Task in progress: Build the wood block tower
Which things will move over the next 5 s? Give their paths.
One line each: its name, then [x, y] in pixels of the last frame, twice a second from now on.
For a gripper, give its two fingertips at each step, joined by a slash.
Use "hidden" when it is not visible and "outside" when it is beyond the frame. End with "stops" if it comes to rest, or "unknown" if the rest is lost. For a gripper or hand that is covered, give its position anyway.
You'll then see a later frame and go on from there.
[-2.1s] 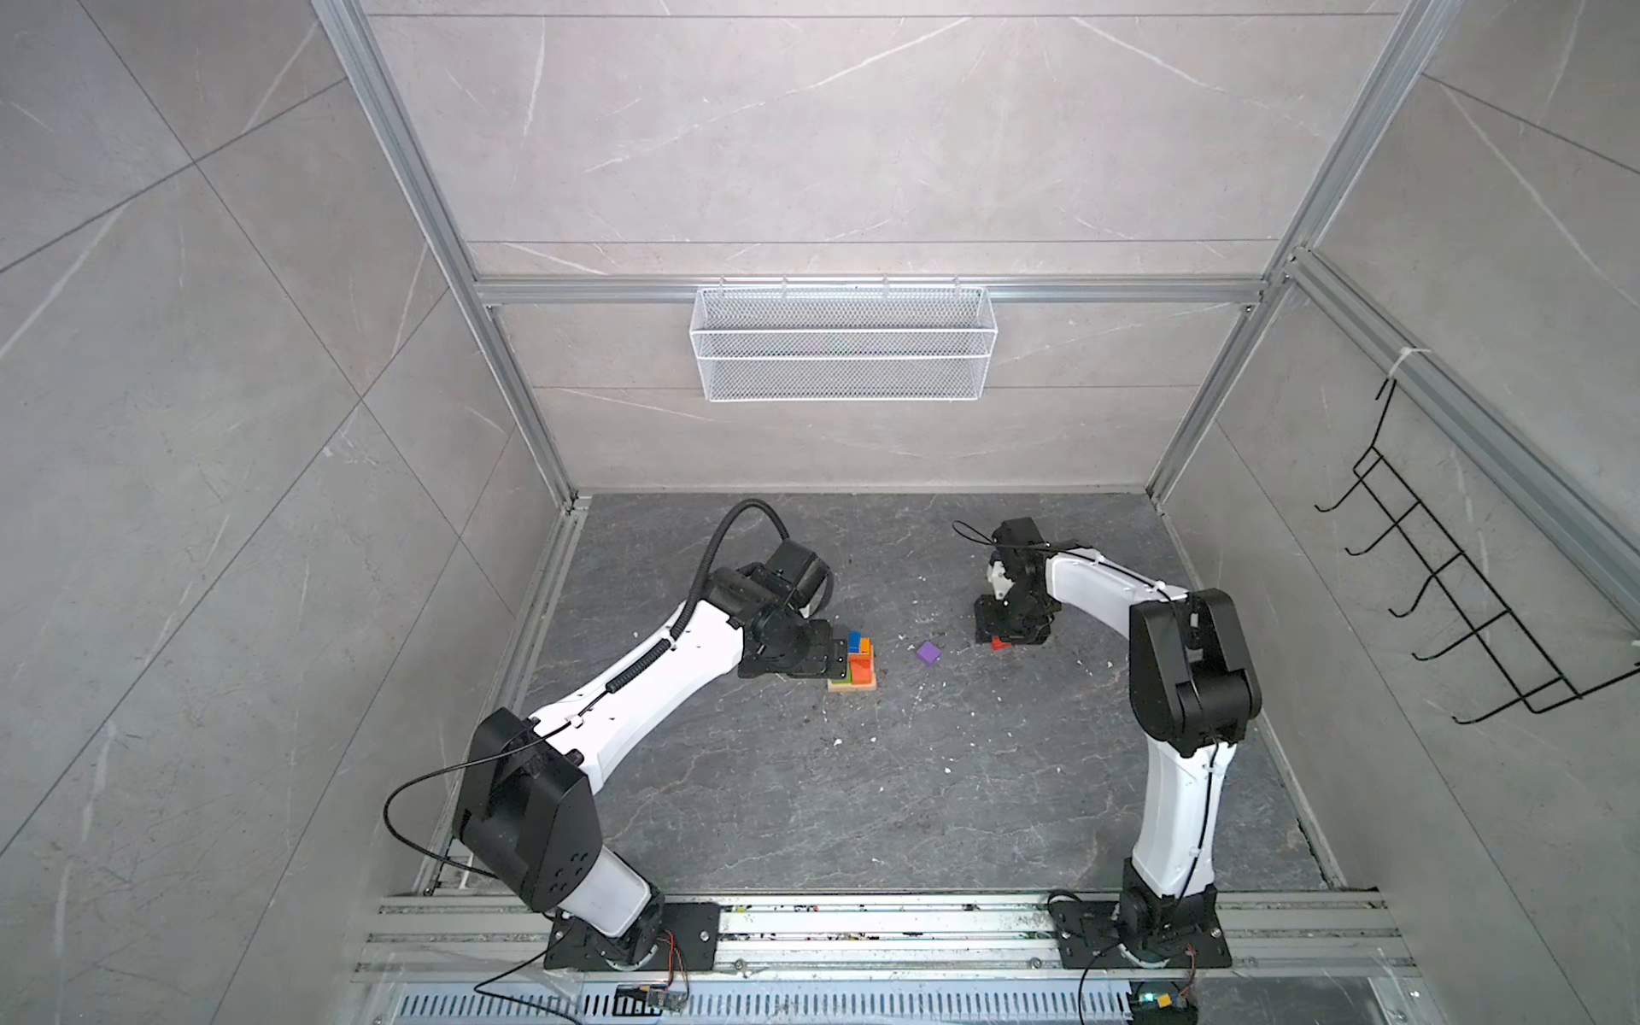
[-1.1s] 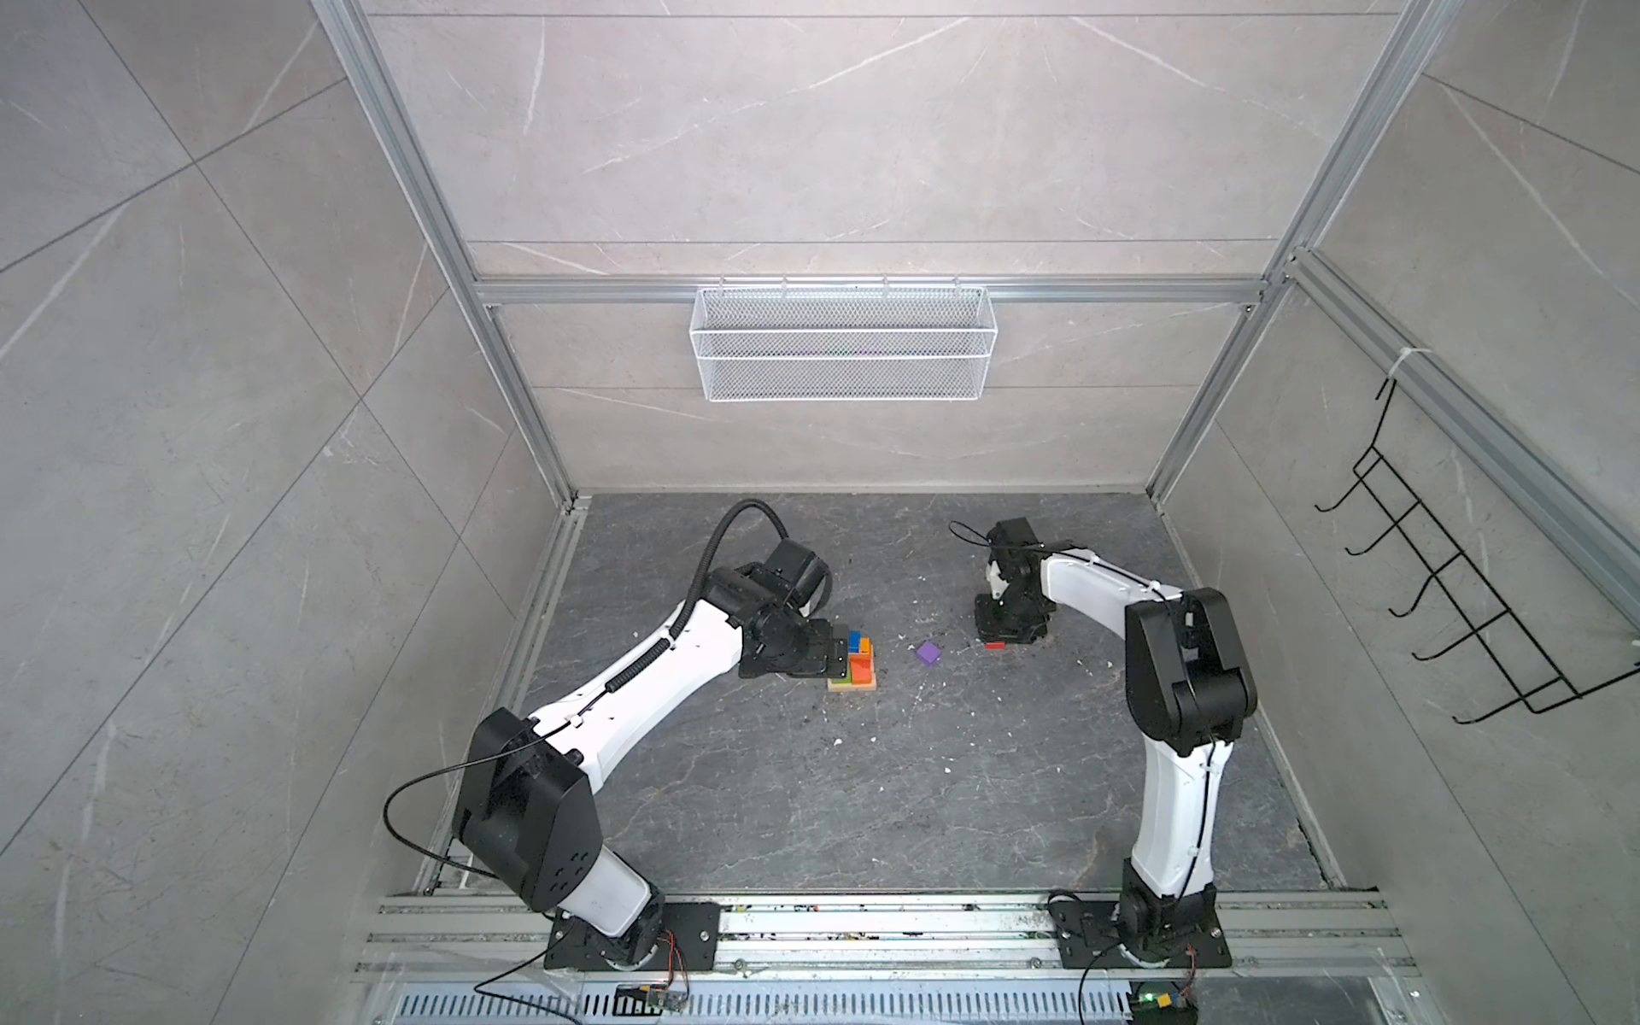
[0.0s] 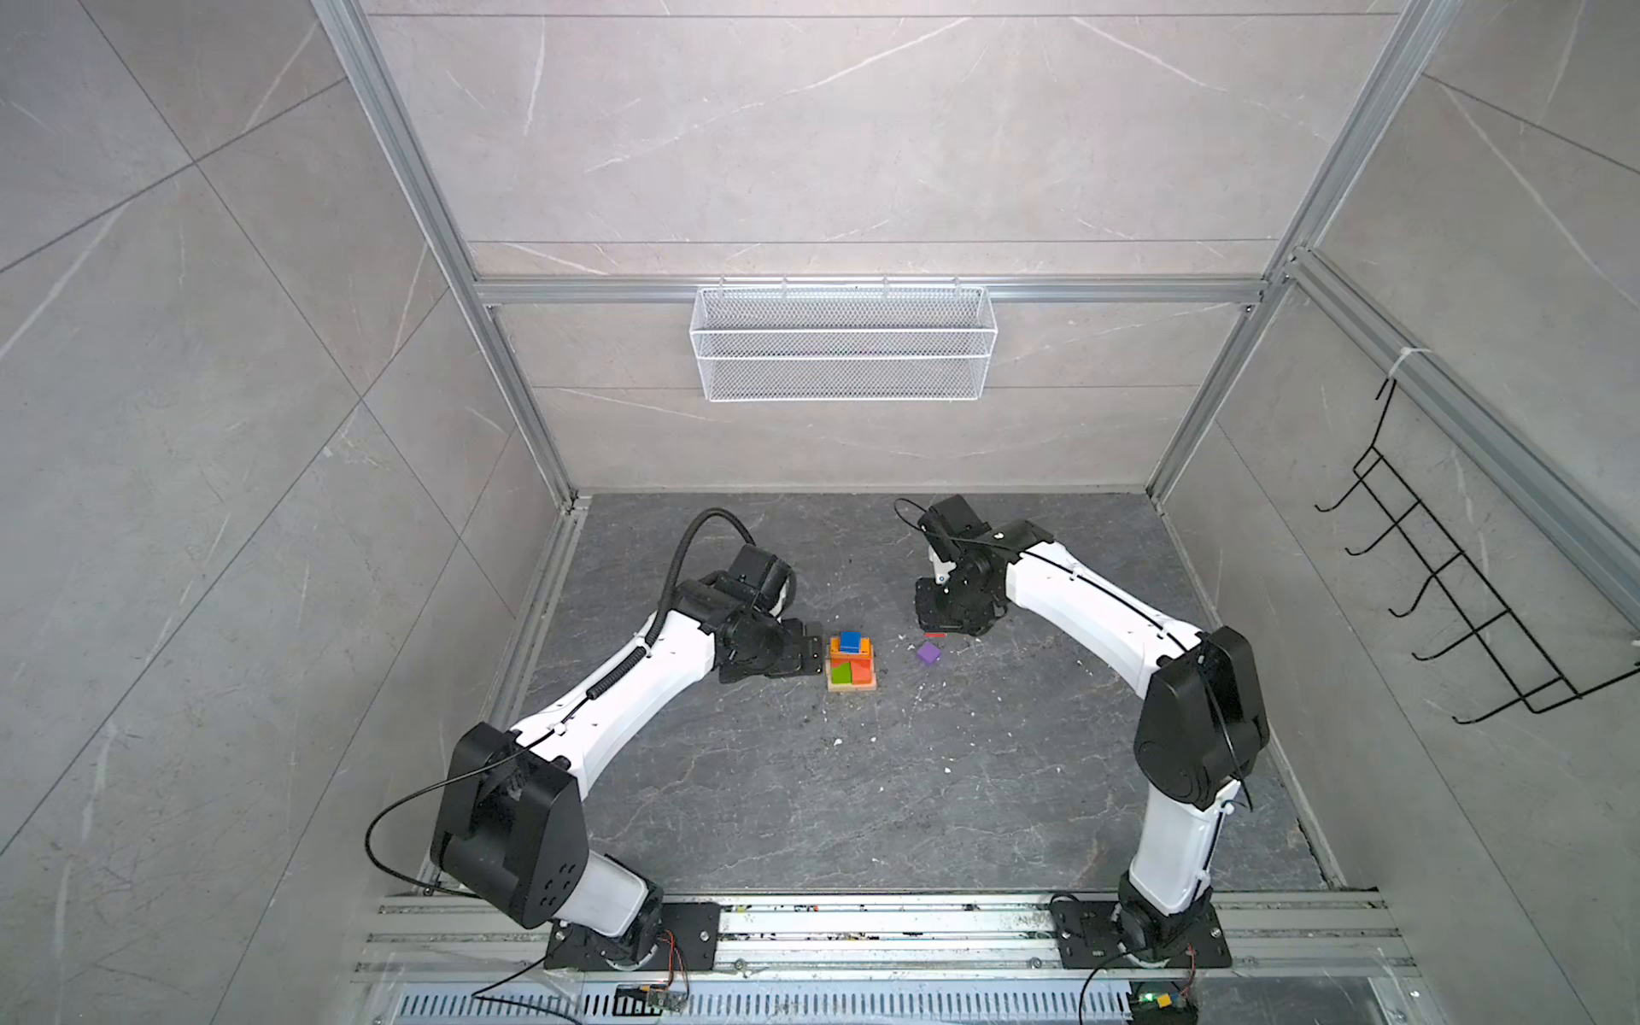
robot's right gripper: [933, 625]/[936, 626] [871, 629]/[874, 629] [851, 632]/[853, 632] stops

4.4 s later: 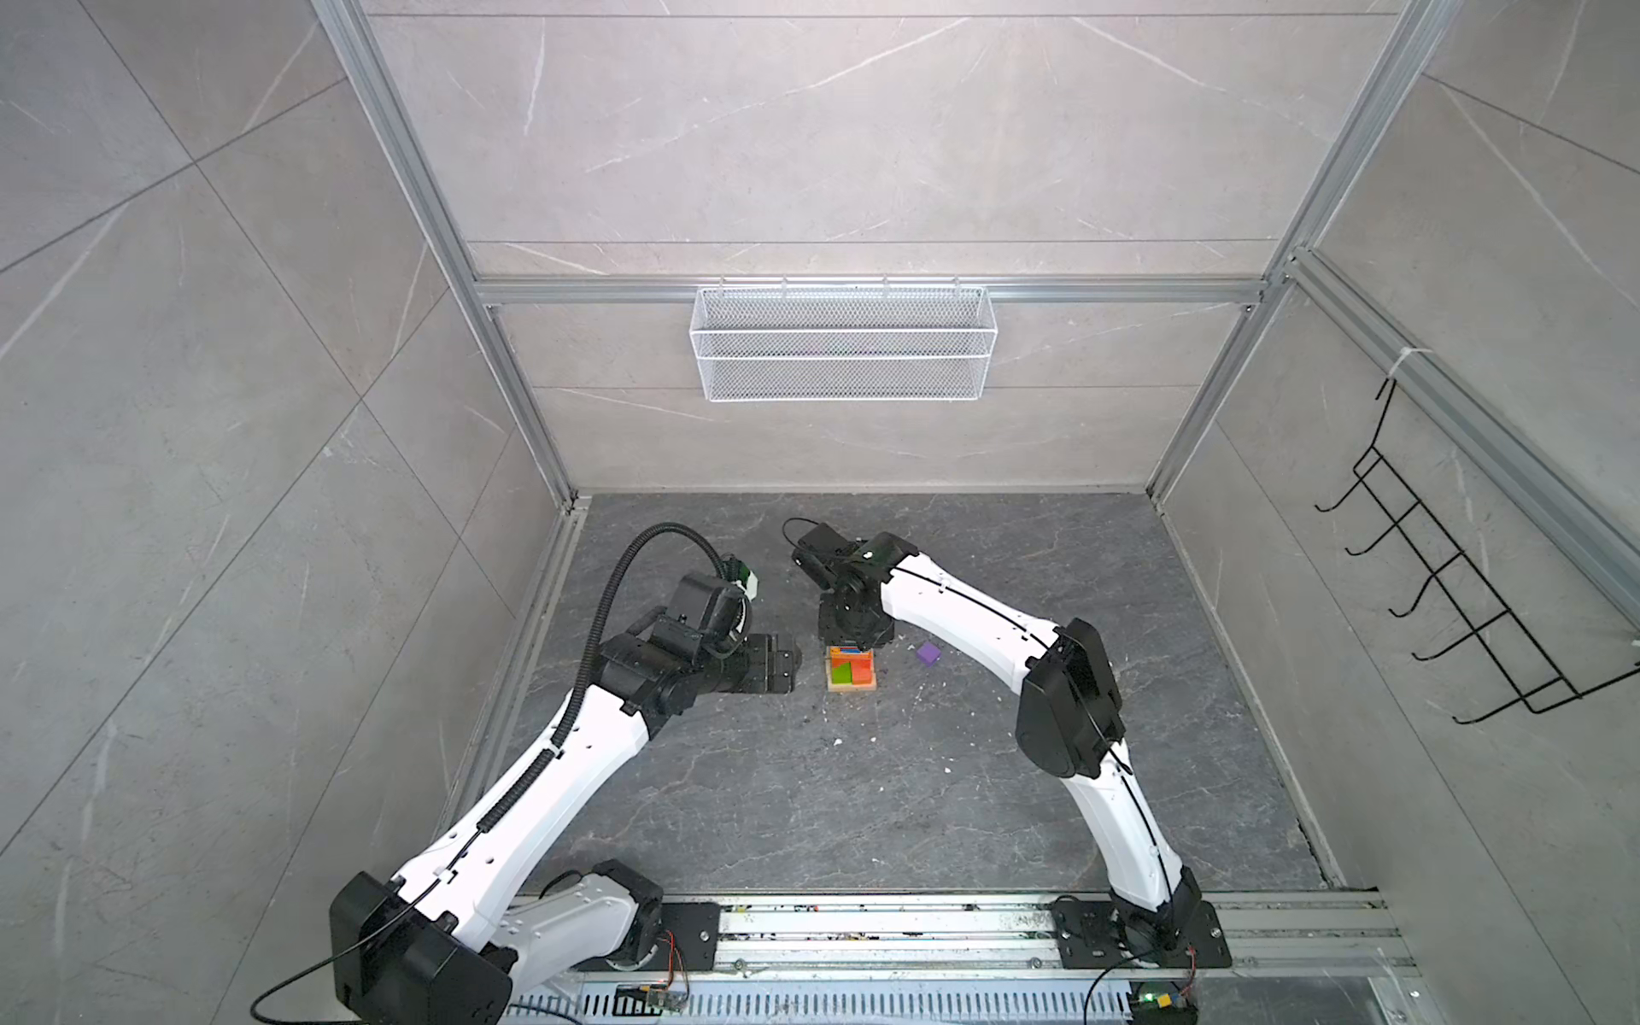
robot's right gripper: [847, 637]/[857, 637] [849, 637]/[855, 637] [845, 638]/[856, 638] [837, 636]/[862, 636] [835, 607]/[890, 607] [894, 623]/[959, 621] [919, 632]/[980, 627] [910, 642]/[962, 652] [907, 647]/[948, 666] [904, 640]/[937, 654] [914, 649]/[936, 655]

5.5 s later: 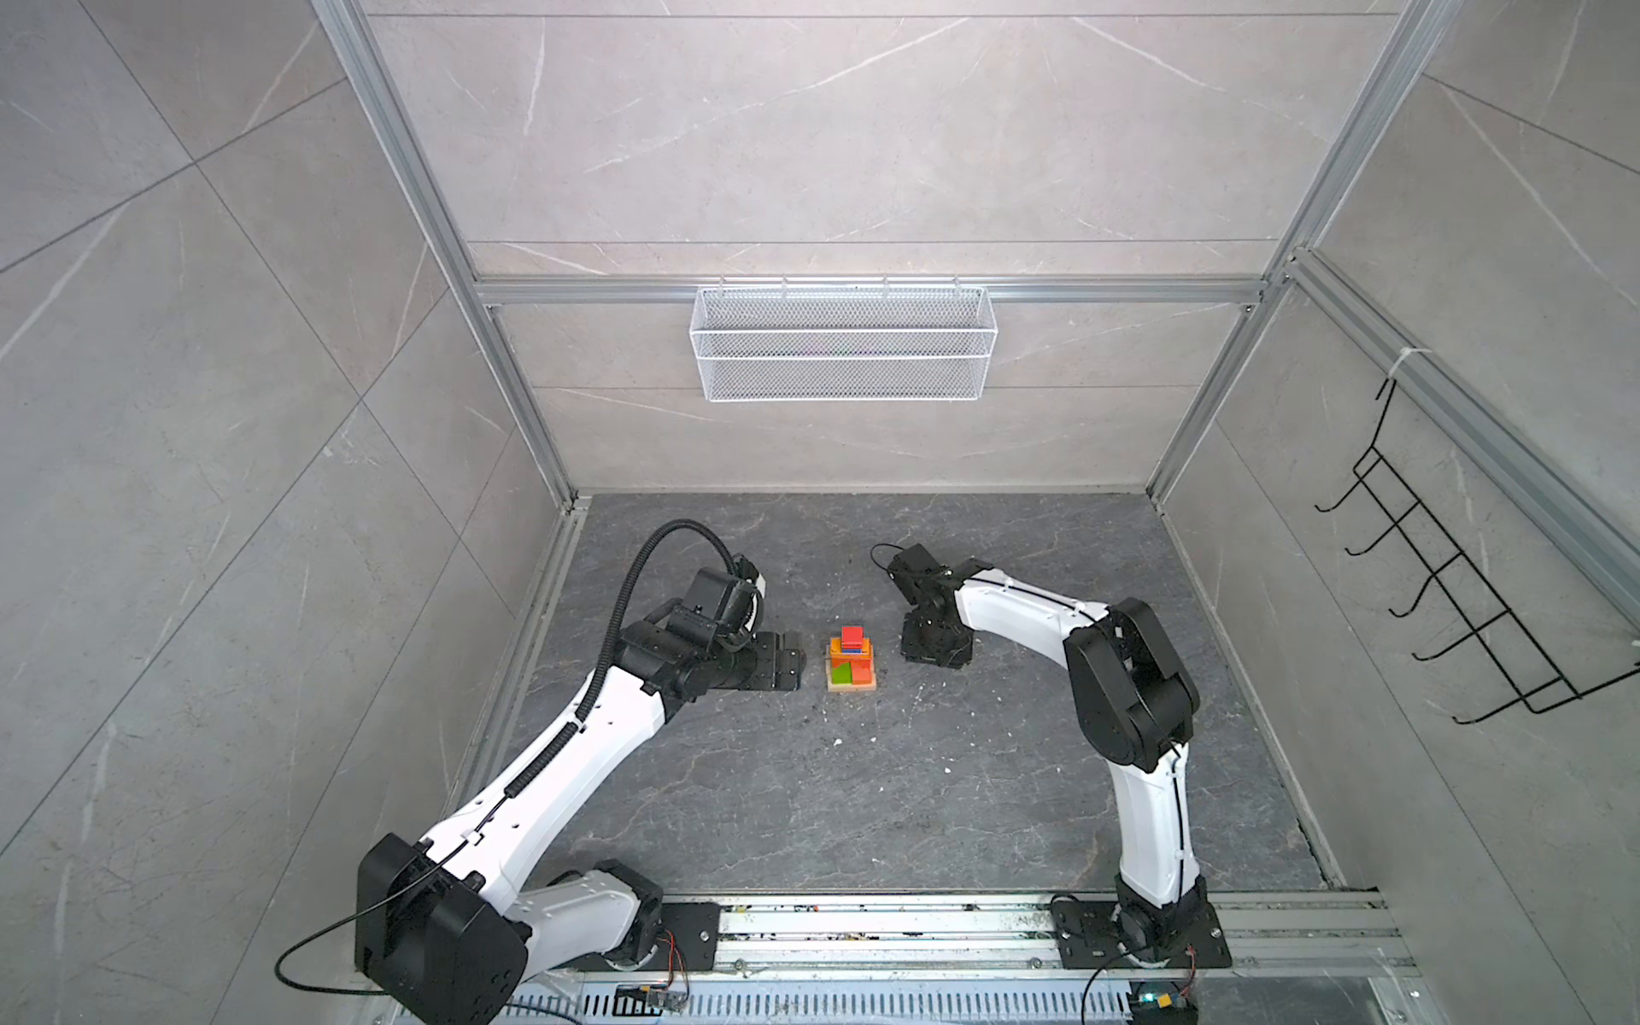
robot's right gripper: [925, 658]/[936, 659] [920, 653]/[939, 656] [925, 654]/[936, 655] [929, 657]/[938, 658] [928, 658]/[937, 659] [933, 651]/[935, 651] [922, 632]/[924, 632] [892, 629]/[894, 630] [864, 617]/[866, 617] [853, 622]/[855, 622] [850, 627]/[852, 627]

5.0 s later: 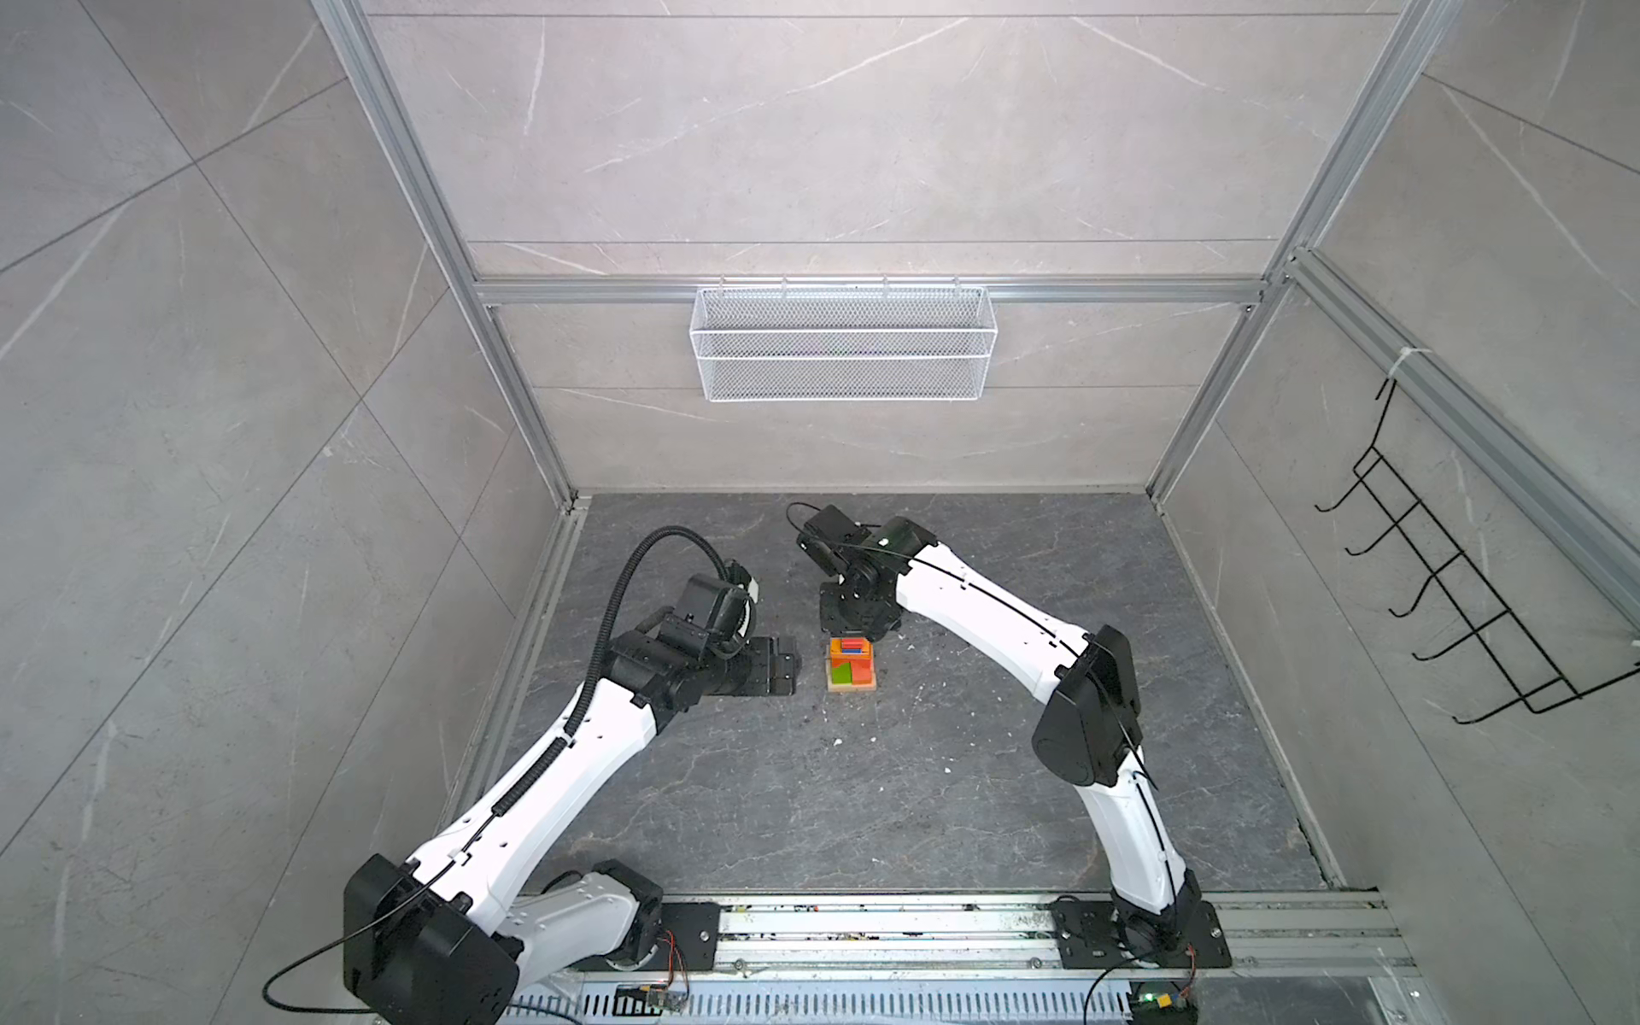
robot's left gripper: [733, 662]/[797, 661] [732, 665]/[796, 664] [732, 665]/[796, 664] [732, 665]/[795, 664] [732, 665]/[795, 663] [732, 665]/[795, 663] [732, 665]/[795, 663] [732, 665]/[795, 663] [730, 664]/[794, 663] [718, 640]/[784, 640] [675, 623]/[738, 622]
robot's right gripper: [850, 627]/[852, 627] [850, 631]/[852, 631] [851, 632]/[853, 632] [851, 634]/[856, 634] [848, 635]/[858, 635] [848, 635]/[857, 635] [848, 636]/[857, 636] [837, 638]/[868, 637] [828, 621]/[895, 618] [920, 596]/[988, 599] [1017, 596]/[1087, 605]

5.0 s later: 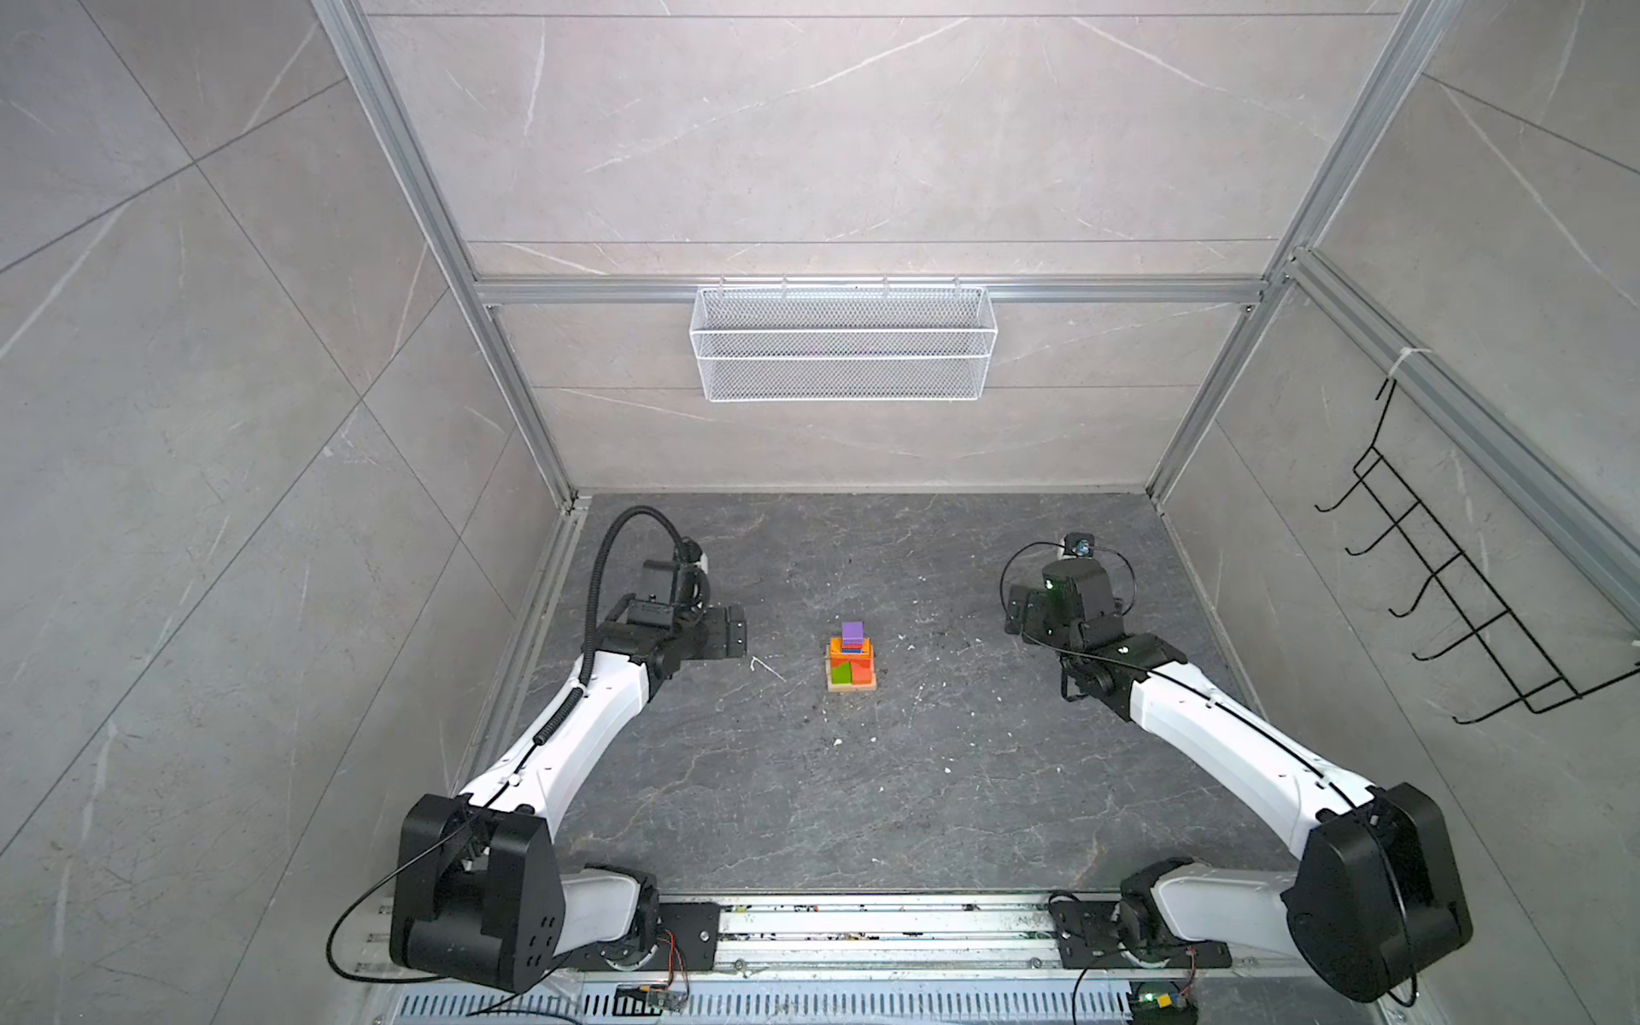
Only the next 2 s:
robot's left gripper: [674, 623]/[737, 621] [623, 649]/[683, 641] [627, 663]/[686, 658] [613, 651]/[674, 642] [612, 649]/[673, 640]
robot's right gripper: [1018, 596]/[1088, 605] [1053, 627]/[1122, 642] [1049, 629]/[1117, 640] [1039, 627]/[1104, 633] [1028, 627]/[1091, 626]

